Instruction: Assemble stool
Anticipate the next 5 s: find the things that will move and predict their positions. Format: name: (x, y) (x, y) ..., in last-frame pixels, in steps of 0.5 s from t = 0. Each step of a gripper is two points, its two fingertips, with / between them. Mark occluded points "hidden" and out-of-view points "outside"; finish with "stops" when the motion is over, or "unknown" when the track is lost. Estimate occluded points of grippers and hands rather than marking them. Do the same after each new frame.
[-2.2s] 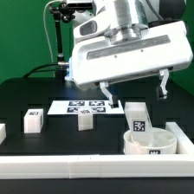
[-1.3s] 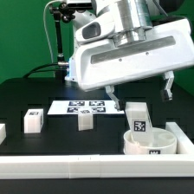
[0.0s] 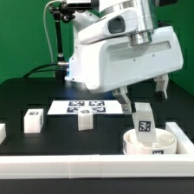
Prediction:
white stool leg: (144, 124) (144, 124) (144, 124) (143, 124) (143, 124) (142, 125) (145, 124) (158, 122) (163, 121) (165, 122) (168, 122)
round white stool seat: (150, 144) (150, 144) (150, 144) (150, 144) (149, 145) (149, 146) (151, 145) (152, 145) (152, 145) stops
gripper: (134, 112)/(157, 103) (149, 114)/(154, 107) (153, 118)/(153, 110) (149, 119)/(150, 111) (147, 119)/(148, 113) (147, 118)/(149, 114) (144, 119)/(155, 114) (152, 117)/(169, 112) (155, 117)/(175, 112) (156, 117)/(176, 114) (156, 116)/(172, 115)

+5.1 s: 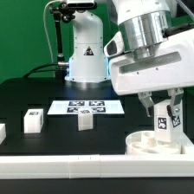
white stool leg: (169, 122) (174, 125) (177, 126) stops
gripper: (156, 116)/(172, 115) (162, 116)/(172, 117) (157, 114)/(175, 115) (154, 106)/(179, 104) (156, 108)/(190, 103) (159, 108)/outside (165, 108)/outside (169, 108)/(192, 99) (179, 107)/(186, 101) (182, 108)/(175, 103) (190, 116)/(171, 111)

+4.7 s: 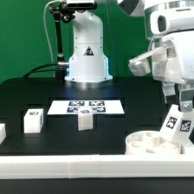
white stool leg: (178, 126) (178, 126) (178, 126) (172, 125) (168, 125) (161, 126) (160, 127) (163, 128) (164, 128) (160, 128) (155, 128)
round white stool seat: (153, 146) (153, 146) (153, 146) (147, 144) (144, 143) (142, 142) (147, 142) (150, 142) (151, 144) stops
gripper: (185, 111)/(172, 106) (191, 119)/(171, 113) (183, 119)/(172, 116) (175, 119)/(168, 114) (165, 120)/(165, 115) (153, 121)/(160, 116) (151, 122)/(164, 117) (151, 122)/(169, 118) (154, 122)/(174, 119) (152, 122)/(171, 119) (150, 121)/(166, 119)

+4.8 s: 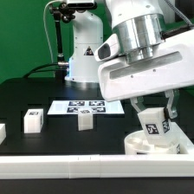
white stool leg: (156, 128) (153, 129) (153, 132) stops
round white stool seat: (152, 145) (151, 145) (148, 145) stops
gripper: (150, 121)/(168, 119) (149, 121)/(166, 119) (152, 110)/(185, 105) (150, 111)/(187, 104) (145, 111)/(183, 102) (144, 111)/(178, 102) (155, 111)/(174, 102) (157, 112)/(164, 104) (169, 119)/(155, 112) (170, 125)/(147, 117) (162, 123)/(150, 119)

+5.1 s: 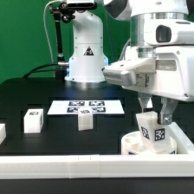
white stool leg: (153, 132) (153, 132) (154, 132) (155, 132) (160, 132) (164, 132) (166, 132) (169, 132) (171, 132) (174, 131) (176, 131)
round white stool seat: (149, 146) (150, 146) (150, 146) (151, 146) (153, 146) stops
gripper: (162, 123)/(150, 119) (159, 123)/(153, 119) (154, 123)/(158, 119) (153, 123)/(162, 119) (153, 122)/(168, 119) (158, 123)/(178, 120) (159, 121)/(179, 121) (159, 121)/(178, 121) (162, 119)/(177, 121) (168, 118)/(176, 121) (174, 117)/(174, 122)

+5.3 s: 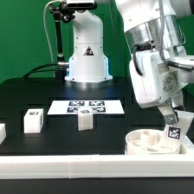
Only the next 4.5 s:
white stool leg: (177, 131) (174, 130) (170, 129) stops
round white stool seat: (153, 145) (151, 142) (149, 144) stops
gripper: (179, 117)/(174, 122) (182, 116)/(173, 123) (167, 100)/(162, 107) (164, 98)/(161, 104) (140, 102)/(152, 105) (128, 105)/(143, 105) (109, 109)/(143, 106) (106, 111)/(141, 105) (87, 117)/(119, 114) (65, 119)/(97, 115)

